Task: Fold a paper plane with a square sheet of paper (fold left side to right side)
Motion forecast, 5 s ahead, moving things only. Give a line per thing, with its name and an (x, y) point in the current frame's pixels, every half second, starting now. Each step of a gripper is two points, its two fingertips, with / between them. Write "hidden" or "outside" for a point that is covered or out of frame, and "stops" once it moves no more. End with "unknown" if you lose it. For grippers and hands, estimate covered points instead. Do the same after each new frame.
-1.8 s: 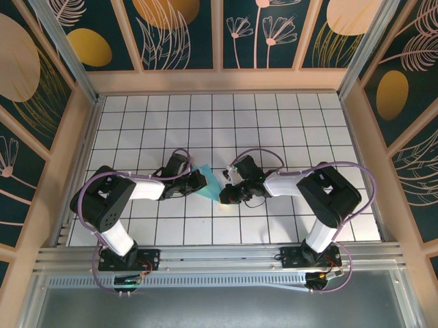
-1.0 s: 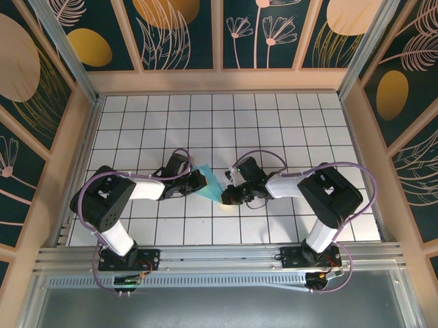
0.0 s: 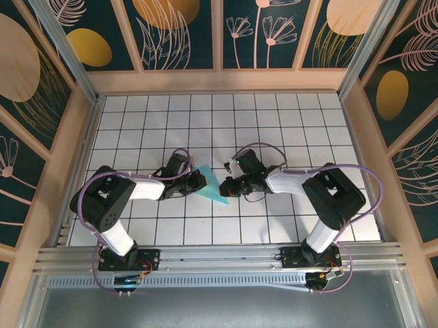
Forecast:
robot's left gripper: (205, 183)/(205, 183) (205, 183)/(205, 183) (205, 183)/(205, 183) (203, 183)/(204, 183) (206, 179)/(206, 179) (213, 185)/(213, 185) (211, 187)/(211, 187) (210, 186)/(210, 185) (197, 177)/(198, 176) (188, 170)/(189, 169) (184, 163)/(184, 162)

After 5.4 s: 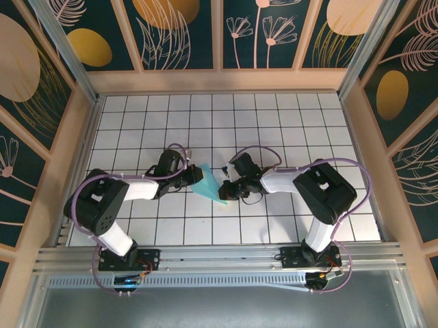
robot's left gripper: (202, 174)/(203, 174) (202, 177)/(202, 177) (201, 177)/(201, 177) (201, 177)/(201, 177) (201, 176)/(201, 176) (201, 176)/(201, 176) (201, 176)/(201, 176) (201, 176)/(201, 176) (201, 176)/(201, 176) (201, 176)/(201, 176) (196, 166)/(201, 164)
robot's right gripper: (220, 198)/(221, 198) (221, 197)/(221, 197) (212, 187)/(212, 187) (207, 188)/(207, 188) (208, 189)/(208, 189) (212, 194)/(212, 194) (215, 196)/(215, 196) (219, 199)/(219, 199) (222, 202)/(223, 202) (226, 205)/(227, 205) (227, 188)/(234, 187)

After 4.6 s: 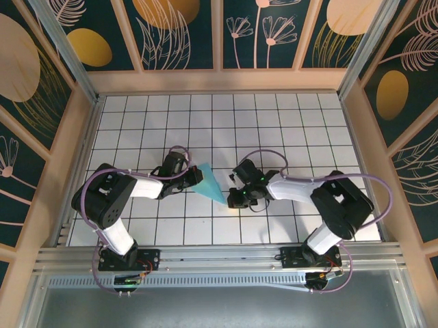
light blue folded paper: (205, 182) (204, 182) (203, 182) (203, 182) (207, 171) (218, 141) (213, 144) (208, 147) (205, 148) stops
robot's left gripper: (201, 176)/(201, 176) (191, 159)/(199, 157) (168, 168)/(181, 163) (167, 168)/(180, 163) (170, 165)/(182, 161) (189, 150)/(196, 149) (199, 146)/(203, 148) stops
robot's right gripper: (230, 205)/(230, 205) (223, 186)/(231, 184) (214, 185)/(219, 183) (211, 184)/(214, 183) (213, 179)/(213, 179) (230, 145)/(230, 145) (225, 150)/(225, 150) (218, 155)/(218, 155) (217, 156)/(217, 156) (217, 155)/(217, 155) (224, 156)/(230, 150)

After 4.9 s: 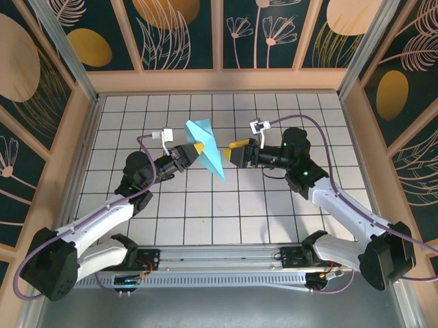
light blue folded paper: (204, 146) (204, 146) (205, 146) (210, 142) (224, 160) (232, 170) stops
robot's left gripper: (202, 145)/(202, 145) (202, 145)/(202, 145) (202, 145)/(202, 145) (181, 144)/(189, 144) (146, 155)/(162, 148) (134, 159)/(151, 149) (136, 159)/(154, 149) (144, 160)/(161, 150) (173, 162)/(185, 156) (199, 164)/(209, 158) (216, 167)/(224, 162)
robot's right gripper: (224, 152)/(230, 147) (214, 164)/(218, 160) (213, 157)/(215, 155) (220, 151)/(220, 151) (233, 165)/(233, 165) (233, 177)/(233, 177) (224, 181)/(231, 175) (217, 177)/(236, 169) (231, 161)/(253, 161) (259, 154)/(277, 162) (263, 151)/(279, 160)

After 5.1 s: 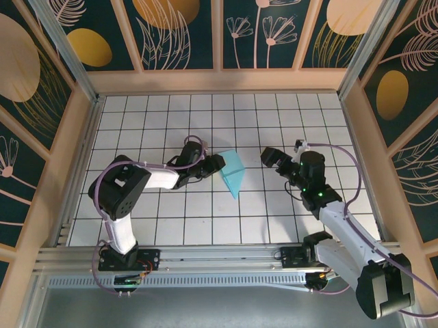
light blue folded paper: (231, 171) (231, 171) (225, 176) (220, 181) (221, 183) (222, 186) (223, 186) stops
robot's left gripper: (217, 167)/(224, 163) (222, 163)/(222, 163) (214, 168)/(214, 168) (213, 174)/(213, 174) (213, 175)/(213, 175) (213, 177)/(213, 177) (203, 176)/(210, 177) (201, 175)/(212, 178) (227, 190)/(238, 197) (224, 194)/(234, 201) (222, 194)/(227, 198)
robot's right gripper: (264, 151)/(280, 159) (266, 153)/(281, 160) (255, 163)/(266, 164) (232, 183)/(237, 179) (226, 178)/(228, 174) (229, 175)/(231, 173) (232, 176)/(232, 176) (234, 170)/(234, 170) (237, 171)/(237, 171) stops

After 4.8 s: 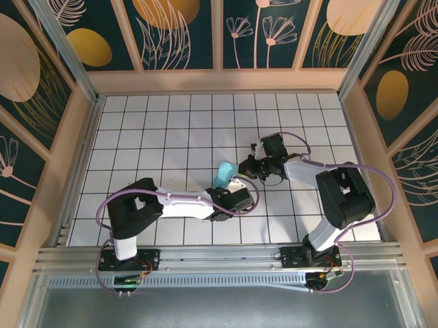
robot's right gripper: (238, 172)/(238, 172) (239, 172)/(239, 172) (257, 155)/(264, 159) (262, 166)/(271, 170) (247, 157)/(253, 162) (243, 154)/(248, 157) (242, 161)/(243, 161) stops

